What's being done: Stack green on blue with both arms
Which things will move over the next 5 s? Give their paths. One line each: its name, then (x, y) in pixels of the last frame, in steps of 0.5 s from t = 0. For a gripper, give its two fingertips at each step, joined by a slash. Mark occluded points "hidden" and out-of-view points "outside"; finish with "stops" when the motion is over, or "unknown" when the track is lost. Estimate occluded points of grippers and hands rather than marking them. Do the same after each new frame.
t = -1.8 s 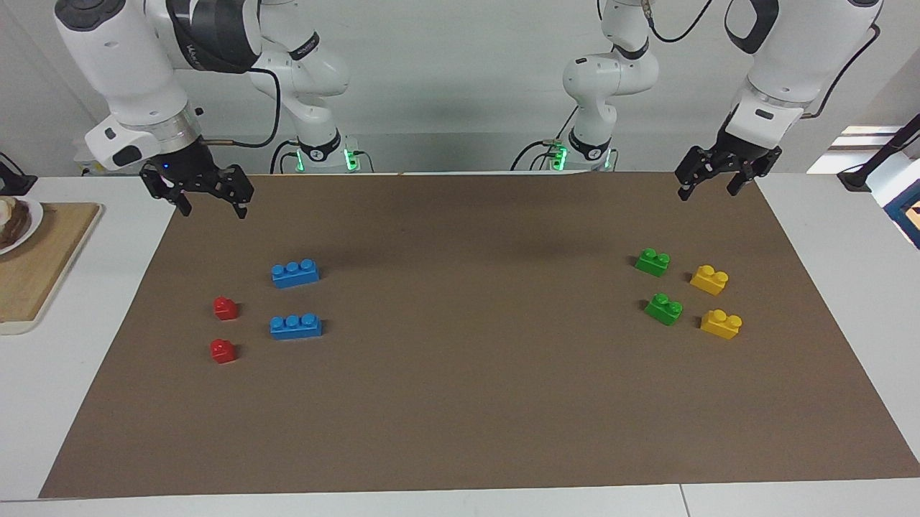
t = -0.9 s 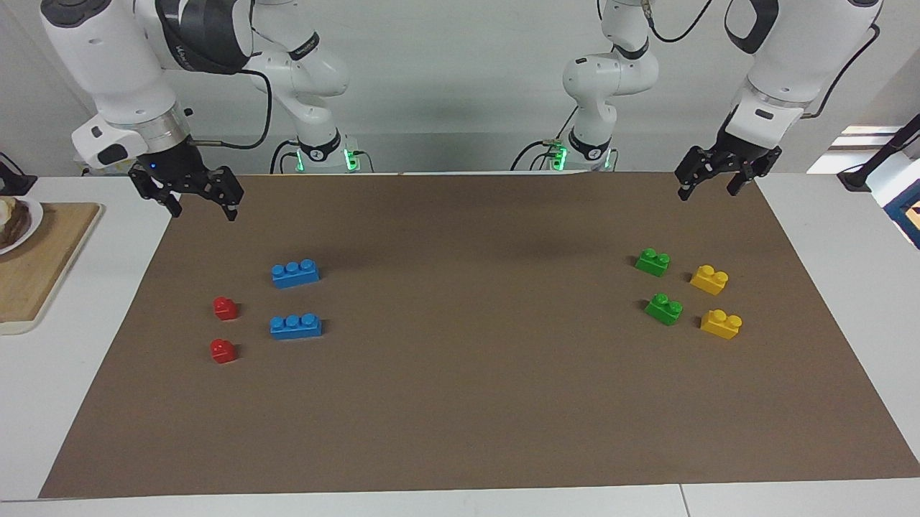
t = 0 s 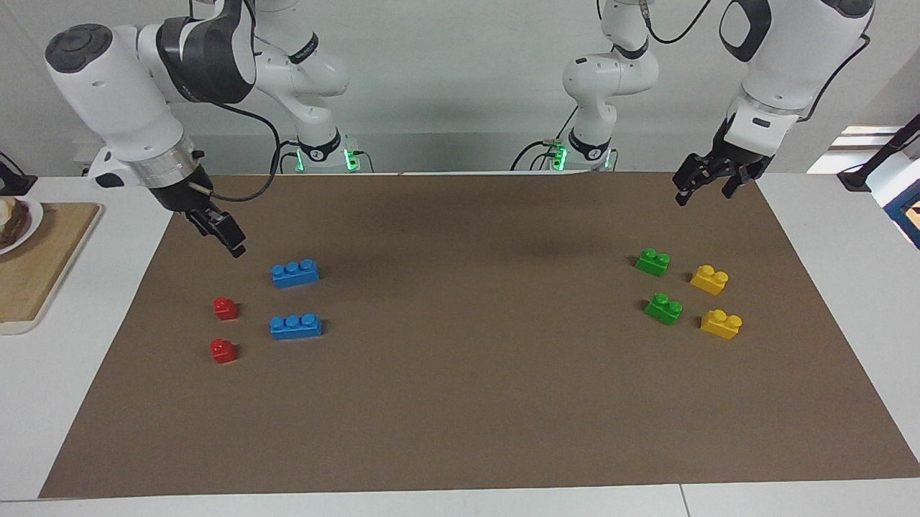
green brick: (663, 309) (663, 309) (663, 309) (663, 309) (663, 309) (663, 309) (663, 309) (663, 308) (664, 308) (658, 299) (642, 280)
robot's left gripper: (684, 202)/(726, 194) (678, 229)/(706, 210) (667, 272)/(684, 246) (667, 298)/(679, 271) (663, 311)/(675, 283) (666, 321)/(678, 293) (667, 323)/(678, 295) (667, 321)/(674, 302) (669, 319)/(673, 309) (671, 316)/(674, 305) (650, 289)/(651, 276)
robot's right gripper: (209, 233)/(239, 254) (238, 258)/(251, 289) (258, 281)/(263, 317) (253, 292)/(254, 330) (262, 297)/(260, 334) (264, 308)/(258, 345) (271, 310)/(266, 346) (282, 317)/(276, 353) (284, 318)/(278, 353) (284, 322)/(281, 348) (282, 329)/(281, 343)

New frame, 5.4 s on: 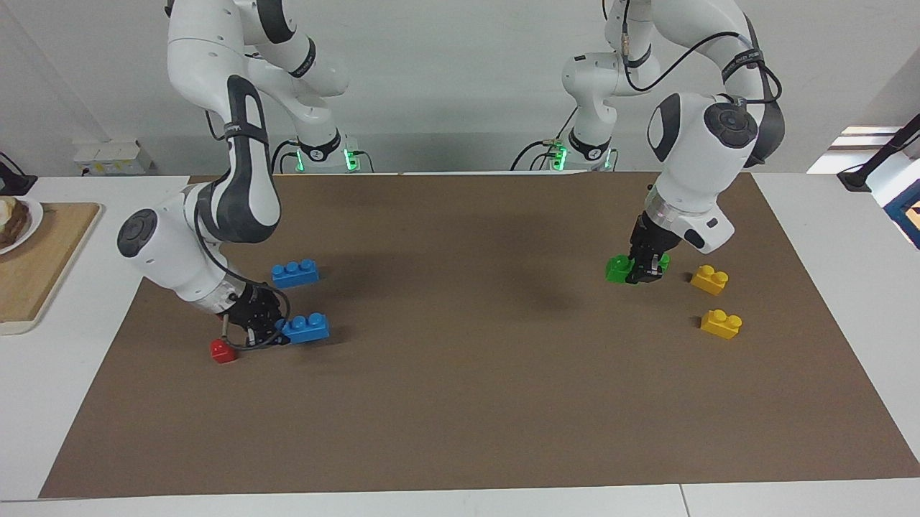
long blue brick: (305, 329) (392, 305) (449, 297) (462, 295) (476, 300) stops
green brick: (624, 270) (616, 268) (584, 261) (552, 257) (509, 251) (502, 254) (490, 266) (486, 277) (484, 284) stops
robot's left gripper: (633, 282)/(632, 268) (628, 280)/(625, 266) (593, 271)/(589, 258) (544, 263)/(540, 250) (520, 262)/(515, 249) (513, 266)/(509, 254) (497, 277)/(494, 266) (495, 286)/(493, 275) (492, 295)/(490, 284) stops
robot's right gripper: (287, 328)/(287, 342) (376, 305)/(378, 319) (429, 296)/(430, 309) (459, 293)/(461, 305) stops

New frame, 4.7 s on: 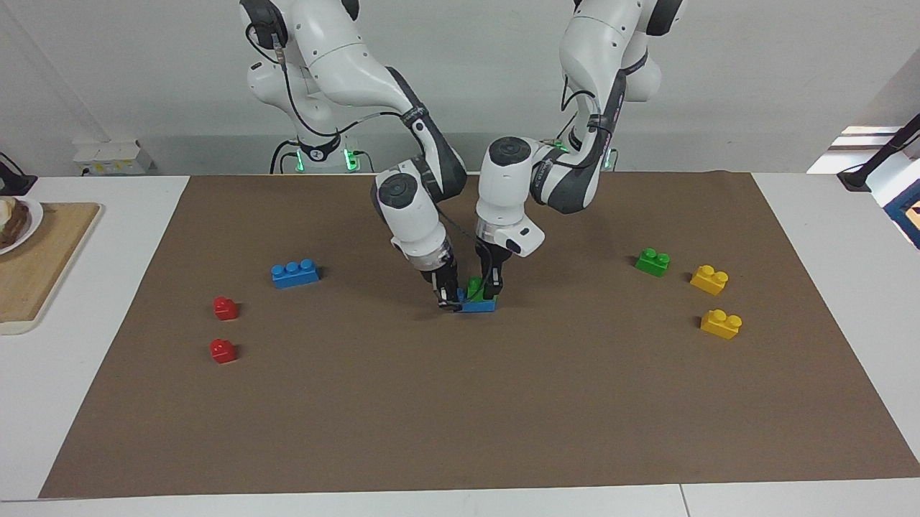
robot's left gripper: (489, 300)/(487, 289) (498, 307)/(493, 282) (536, 298)/(531, 267) (600, 303)/(601, 270) (652, 294)/(673, 266) (694, 257)/(732, 243) (695, 231)/(741, 224) (692, 221)/(737, 217) stops
robot's right gripper: (459, 299)/(459, 310) (459, 299)/(459, 310) (454, 296)/(454, 317) (423, 300)/(421, 333) (349, 296)/(359, 329) (265, 268)/(304, 280) (224, 220)/(274, 221) (211, 199)/(265, 195) stops

